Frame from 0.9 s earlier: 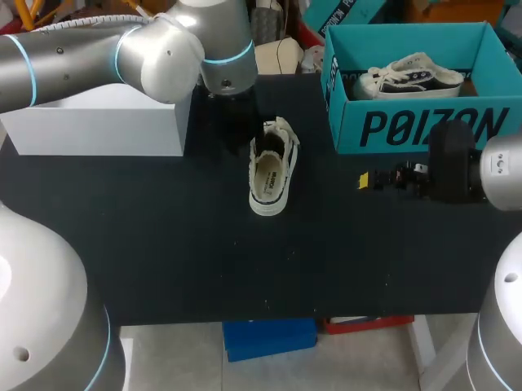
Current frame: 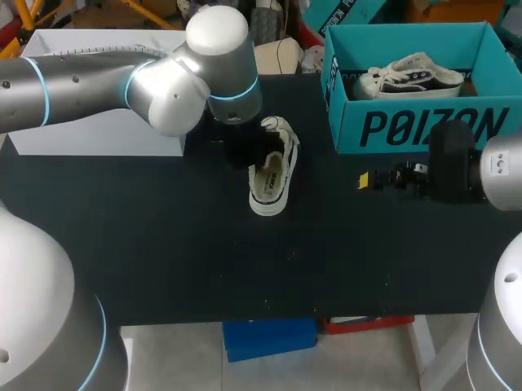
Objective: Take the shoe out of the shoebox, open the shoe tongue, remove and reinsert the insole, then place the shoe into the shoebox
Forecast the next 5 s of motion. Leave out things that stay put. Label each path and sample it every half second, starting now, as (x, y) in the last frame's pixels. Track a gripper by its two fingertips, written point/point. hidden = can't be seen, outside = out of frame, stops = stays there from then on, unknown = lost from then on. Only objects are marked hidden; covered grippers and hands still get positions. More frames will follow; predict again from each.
black and white canvas sneaker: (272, 165) (275, 142) (279, 119) (279, 97) (259, 69) (204, 48) (160, 49) (126, 56) (99, 69) (96, 81) (94, 93)
robot's left gripper: (258, 166)/(249, 167) (261, 152)/(259, 152) (267, 109)/(266, 110) (264, 104)/(263, 104) (248, 71)/(247, 72) (197, 52)/(196, 53) (161, 55)/(161, 56) (125, 66)/(124, 67) (99, 79)/(98, 81) (92, 88)/(92, 89) (95, 105)/(95, 107)

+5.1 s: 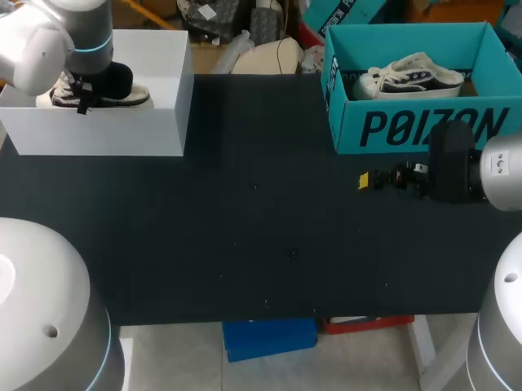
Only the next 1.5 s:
black and white canvas sneaker: (95, 96) (99, 109) stops
robot's left gripper: (95, 109)/(95, 111) (99, 107)/(97, 115) (94, 86)/(92, 93) (115, 67)/(119, 82)

